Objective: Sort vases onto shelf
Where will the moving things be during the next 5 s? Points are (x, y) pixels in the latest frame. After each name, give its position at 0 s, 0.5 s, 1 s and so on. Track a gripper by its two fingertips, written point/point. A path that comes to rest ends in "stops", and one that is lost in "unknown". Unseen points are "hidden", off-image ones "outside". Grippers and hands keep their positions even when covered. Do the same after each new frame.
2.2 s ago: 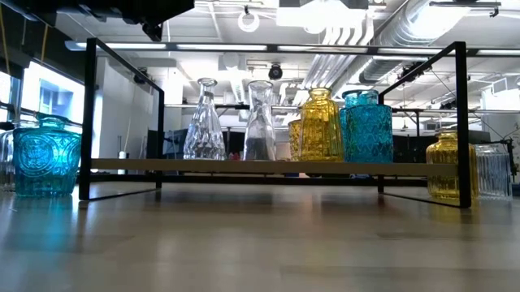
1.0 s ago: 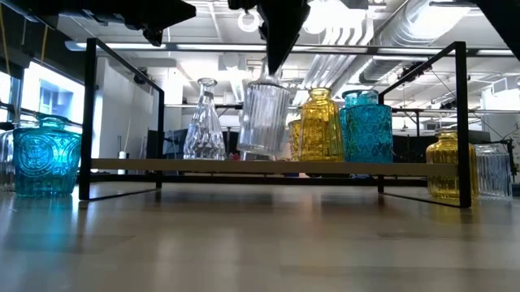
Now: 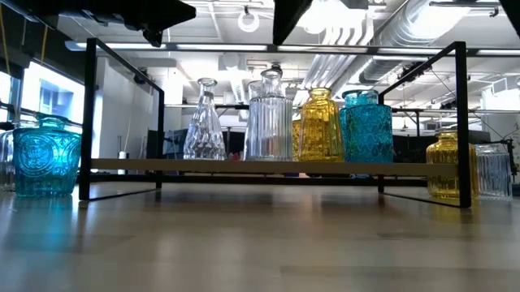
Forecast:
robot's left gripper: (196, 11)/(196, 11) (196, 12)/(196, 12) (196, 13)/(196, 13) (196, 14)/(196, 14) (196, 15)/(196, 15) (191, 9)/(191, 9) outside outside outside outside outside
robot's right gripper: (279, 38)/(280, 44) (280, 122)/(280, 122) (276, 132)/(276, 132) (269, 131)/(269, 131) (263, 122)/(263, 122) (253, 73)/(253, 73) (311, 17)/(311, 17) (321, 33)/(321, 33) stops

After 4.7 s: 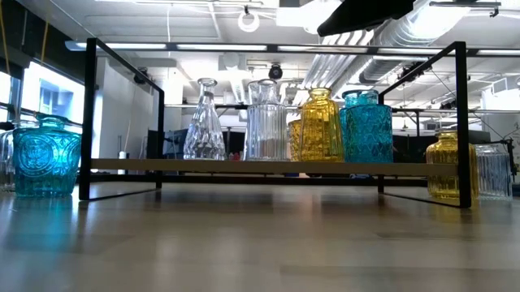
clear tapered vase with flared mouth: hidden hidden hidden (30, 40) (124, 68) (195, 95) (188, 109) (184, 113) (181, 114) (181, 114) (185, 116)
robot's left gripper: outside outside outside outside (196, 25)/(196, 24) (192, 64)/(192, 64) (185, 79)/(185, 79) (187, 82)/(185, 77) (207, 49)/(203, 42) (172, 61)/(172, 61) (180, 87)/(180, 87)

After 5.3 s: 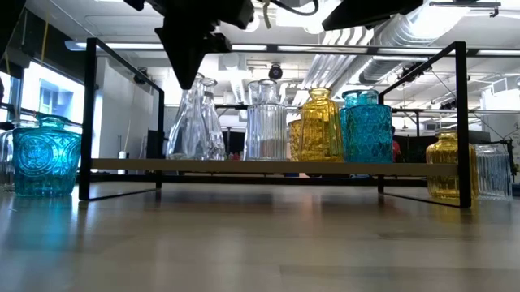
clear tapered vase with flared mouth: (189, 118) (196, 119) stops
clear fluted jar vase: (16, 157) (16, 157) (16, 157) (16, 157) (16, 157) (16, 157) (16, 157) (16, 157) (18, 157) (26, 149) (37, 128)
robot's left gripper: (187, 90)/(187, 90) (197, 93)/(197, 93) (199, 94)/(199, 94) (195, 50)/(195, 50) outside (42, 15)/(42, 15) (22, 81)/(13, 78) (28, 113)/(15, 112) (32, 125)/(25, 125) (42, 126)/(36, 126) (35, 129)/(33, 129)
robot's right gripper: (325, 26)/(325, 26) (326, 28)/(326, 28) (326, 28)/(326, 28) (326, 29)/(326, 29) (334, 22)/(334, 22) (331, 17)/(331, 17) stops

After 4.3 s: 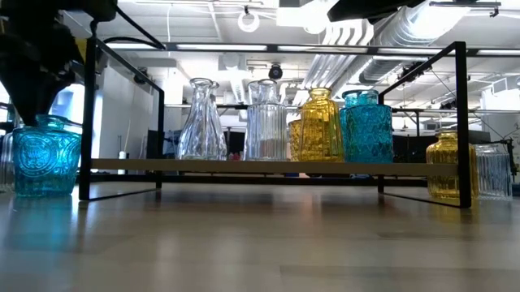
clear fluted jar vase: (21, 157) (32, 137) (44, 116) (123, 32) (173, 24) (183, 72) (187, 104) (184, 119) (181, 120) stops
robot's left gripper: (41, 126)/(35, 126) (35, 136)/(31, 137) (46, 92)/(45, 92) outside outside (181, 40)/(180, 40) (186, 77)/(185, 76) (186, 92)/(185, 91) (181, 97)/(179, 96) (181, 90)/(174, 88) (183, 81)/(178, 79)
robot's right gripper: (330, 17)/(330, 17) (330, 17)/(330, 17) (329, 14)/(329, 14) (328, 13)/(328, 13) (328, 13)/(328, 13) (330, 11)/(330, 11) (335, 8)/(335, 8) stops

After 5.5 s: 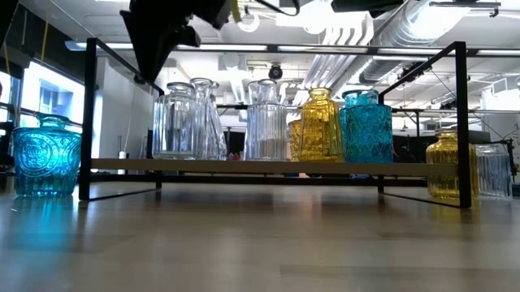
robot's left gripper: (150, 83)/(149, 83) (161, 94)/(161, 93) (165, 89)/(165, 89) (178, 5)/(178, 5) outside outside (166, 9)/(166, 9) stops
robot's right gripper: (335, 8)/(335, 8) (335, 8)/(335, 8) (335, 8)/(335, 8) outside (391, 9)/(391, 9) (445, 14)/(445, 14) (476, 72)/(482, 74) (487, 115)/(483, 116) (487, 140)/(480, 137) (484, 151)/(479, 147) (482, 153)/(478, 151)

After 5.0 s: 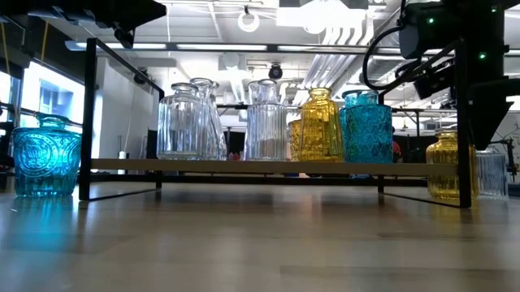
squat clear ribbed vase: (486, 171) (484, 170) (483, 167) (478, 154) (470, 115) (445, 74) (408, 38) (353, 8) (310, 41) (284, 85) (269, 112)
robot's right gripper: (482, 153)/(478, 151) (481, 157)/(479, 156) (478, 153)/(477, 153) (474, 136)/(474, 136) (476, 97)/(476, 97) (449, 52)/(449, 52) (436, 7)/(436, 7) outside (304, 15)/(303, 15) (286, 73)/(286, 73) (288, 95)/(286, 95)

